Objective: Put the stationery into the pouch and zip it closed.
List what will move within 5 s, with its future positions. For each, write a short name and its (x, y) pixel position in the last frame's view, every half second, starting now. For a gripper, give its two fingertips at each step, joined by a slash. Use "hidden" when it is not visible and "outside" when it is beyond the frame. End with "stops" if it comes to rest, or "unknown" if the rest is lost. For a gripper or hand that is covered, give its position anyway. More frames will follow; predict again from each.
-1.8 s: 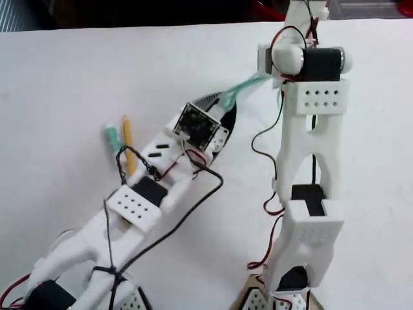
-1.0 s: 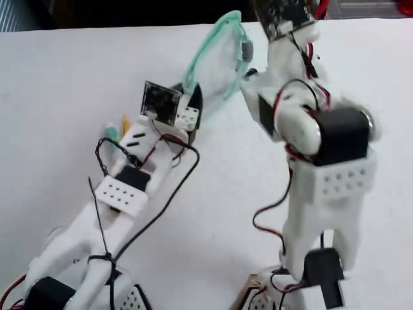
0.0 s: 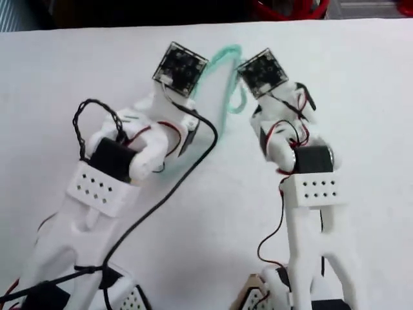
translucent pouch with teal trim: (197, 113) (197, 114) (198, 115) (199, 116) (198, 117) (193, 124) (192, 133) (190, 134) (171, 129) (155, 136) (154, 164)
left gripper: (183, 94)/(194, 97) (182, 96)/(192, 101) (183, 96)/(193, 102) (183, 97)/(194, 104) (186, 95)/(197, 104) (200, 89)/(212, 98) (223, 90)/(234, 99) (224, 89)/(233, 98) (205, 88)/(212, 101) (180, 108)/(183, 129) (166, 150)/(167, 175)
right gripper: (243, 87)/(296, 82) (297, 54)/(310, 56) (278, 57)/(293, 58) (258, 61)/(275, 60) (240, 64)/(260, 62) (232, 71)/(254, 66) (244, 81)/(267, 72) (276, 83)/(303, 72) (293, 92)/(318, 80) (271, 131)/(300, 105) (241, 195)/(295, 131)

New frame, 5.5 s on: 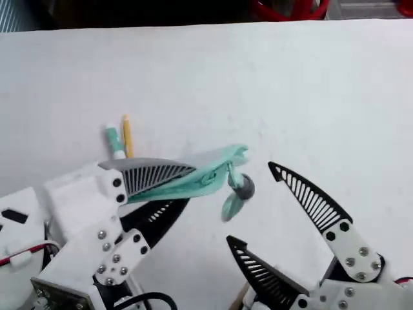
translucent pouch with teal trim: (172, 181) (176, 189) (180, 194) (182, 185) (180, 178) (176, 158) (188, 124) (191, 121) (179, 120) stops
left gripper: (197, 168)/(192, 194) (203, 180)/(196, 207) (208, 189)/(200, 215) (208, 184)/(199, 211) (204, 181)/(198, 209) (182, 164)/(202, 206) (130, 120)/(179, 156) (74, 90)/(124, 88) (96, 91)/(142, 91) (120, 90)/(163, 92) (114, 90)/(157, 92)
right gripper: (228, 236)/(269, 162) (222, 226)/(266, 153) (217, 215)/(259, 147) (213, 205)/(233, 153) (207, 199)/(208, 162) (198, 179)/(201, 155) (203, 138)/(214, 130) (205, 132)/(216, 125) (194, 135)/(206, 126) (187, 133)/(197, 122) (187, 132)/(197, 124)

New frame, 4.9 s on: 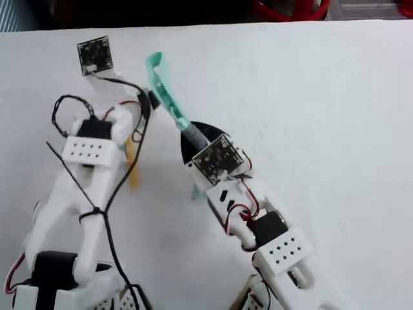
translucent pouch with teal trim: (174, 116) (196, 124) (228, 136) (232, 139) (236, 142) stops
yellow pen: (130, 152) (130, 152) (130, 152) (130, 152) (130, 152) (129, 152) (129, 152) (130, 145) (135, 105) (140, 66) (176, 31)
left gripper: (116, 90)/(159, 92) (105, 90)/(148, 88) (101, 100)/(141, 99) (107, 119)/(143, 121) (113, 135)/(144, 138) (116, 139)/(141, 141) (119, 143)/(137, 144) (122, 139)/(136, 139) (129, 102)/(143, 103) (135, 66)/(149, 68) (172, 33)/(187, 37)
right gripper: (181, 131)/(191, 121) (210, 138)/(222, 133) (239, 156)/(258, 156) (242, 161)/(263, 162) (244, 165)/(267, 167) stops

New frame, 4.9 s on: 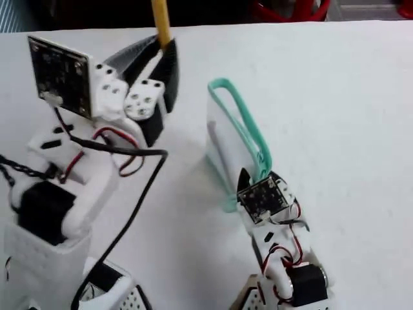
yellow pen: (163, 31) (229, 29) (237, 57) (226, 154) stops
left gripper: (159, 34)/(174, 38) (224, 26)/(239, 32) (232, 59)/(244, 63) (209, 63)/(234, 67) (105, 45)/(129, 41) (83, 126)/(114, 123) (83, 137)/(114, 132) (85, 147)/(113, 141) (88, 155)/(112, 150) (90, 154)/(111, 149) (92, 149)/(110, 145)

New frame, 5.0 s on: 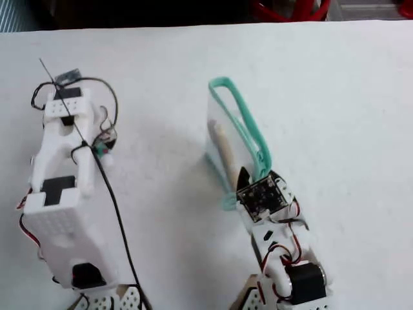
teal and white glue stick: (101, 148) (158, 80) (220, 31) (238, 52) (233, 65) (232, 109) (234, 125) (242, 132) (250, 140) (252, 147) (249, 152)
left gripper: (92, 149)/(110, 145) (149, 82)/(171, 82) (211, 33)/(237, 37) (230, 52)/(253, 58) (225, 65)/(247, 70) (203, 68)/(239, 74) (198, 78)/(236, 91) (207, 89)/(244, 100) (211, 98)/(248, 108) (202, 96)/(239, 107) (189, 89)/(227, 101)
right gripper: (243, 167)/(268, 169) (243, 167)/(268, 169) (243, 167)/(268, 169) (243, 167)/(269, 169) (243, 167)/(269, 169) (243, 167)/(268, 169) (243, 167)/(268, 169) (253, 169)/(286, 161) (259, 169)/(295, 164) (259, 170)/(293, 165) (259, 172)/(287, 164)

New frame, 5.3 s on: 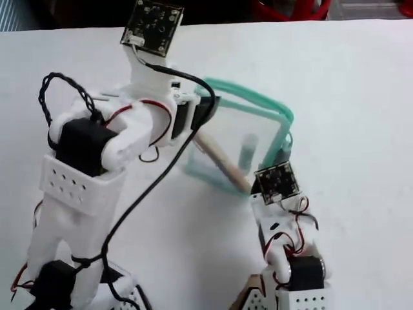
translucent pouch with teal trim: (234, 137) (227, 140) (215, 139) (217, 138) (217, 138) (223, 139) (228, 148) (230, 161) (233, 173) (202, 179) (163, 184)
yellow pen: (222, 161) (218, 164) (208, 164) (208, 163) (208, 163) (210, 163) (215, 170) (222, 182) (228, 195) (209, 191) (183, 183)
teal and white glue stick: (247, 154) (239, 156) (228, 159) (230, 160) (230, 160) (235, 161) (237, 163) (236, 165) (235, 166) (210, 167) (178, 169)
left gripper: (181, 84)/(219, 98) (177, 99)/(212, 112) (164, 106)/(197, 123) (136, 107)/(166, 131) (119, 75)/(147, 80) (146, 79)/(172, 80) (168, 103)/(194, 108) (177, 129)/(204, 140) (187, 156)/(214, 172) (200, 176)/(224, 197) (214, 196)/(235, 221)
right gripper: (259, 173)/(284, 163) (252, 176)/(275, 164) (241, 177)/(263, 167) (243, 172)/(266, 166) (243, 172)/(266, 166) (247, 173)/(272, 165) (249, 172)/(276, 163) (249, 171)/(274, 161) (249, 169)/(271, 159) stops

